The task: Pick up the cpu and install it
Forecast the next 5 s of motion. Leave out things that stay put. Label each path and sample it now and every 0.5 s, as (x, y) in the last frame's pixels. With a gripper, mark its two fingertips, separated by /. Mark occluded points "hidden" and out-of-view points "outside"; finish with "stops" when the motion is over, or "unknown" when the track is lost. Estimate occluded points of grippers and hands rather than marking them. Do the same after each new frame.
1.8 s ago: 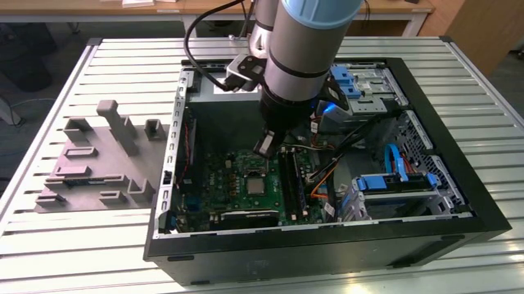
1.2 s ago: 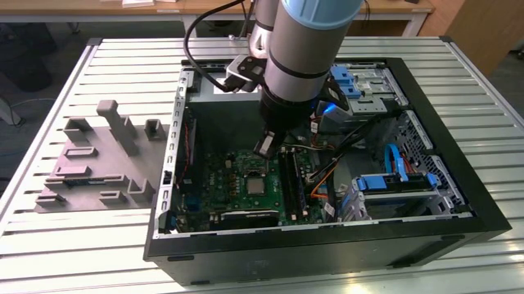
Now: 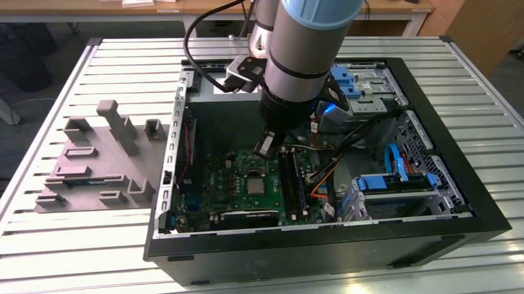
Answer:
metal CPU socket load plate: (255, 167) (255, 167) (255, 176) (255, 186) stops
gripper: (272, 157)/(272, 157) (272, 157)/(272, 157) (272, 158)/(272, 158) (272, 159)/(272, 160) (271, 163)/(271, 163) (270, 165)/(270, 165) (269, 166)/(269, 166) stops

